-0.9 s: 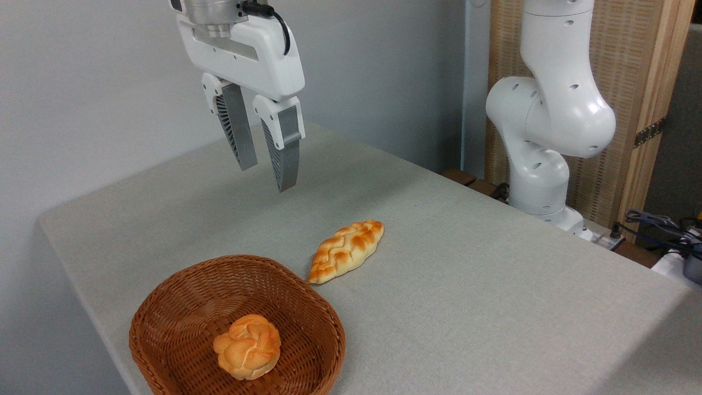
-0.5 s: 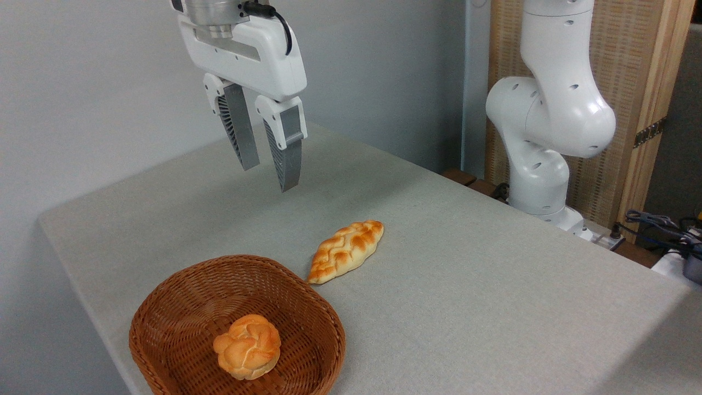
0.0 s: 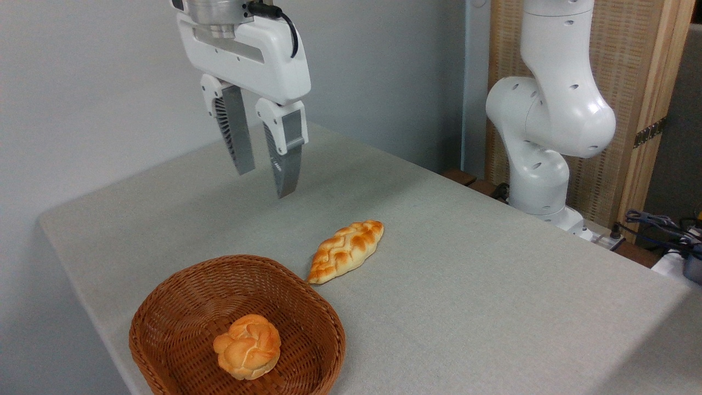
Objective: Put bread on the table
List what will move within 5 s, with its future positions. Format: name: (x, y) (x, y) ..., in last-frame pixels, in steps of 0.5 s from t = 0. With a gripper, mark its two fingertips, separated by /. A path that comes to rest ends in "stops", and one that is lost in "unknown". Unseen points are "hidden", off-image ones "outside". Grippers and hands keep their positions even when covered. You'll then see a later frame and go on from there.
round knotted bread roll: (248, 347) (248, 347) (248, 347) (246, 349) (241, 342) (236, 320) (295, 273) (356, 248) (369, 267) (368, 275) (367, 275)
robot gripper: (247, 172)/(286, 195) (217, 240)/(259, 270) (229, 294)/(262, 321) (234, 329)/(260, 354) (231, 324)/(252, 347) (228, 303)/(246, 319) (286, 257)/(303, 269) (349, 236)/(363, 248) (362, 239)/(370, 258) (315, 194)/(345, 221) (268, 190)/(309, 214)

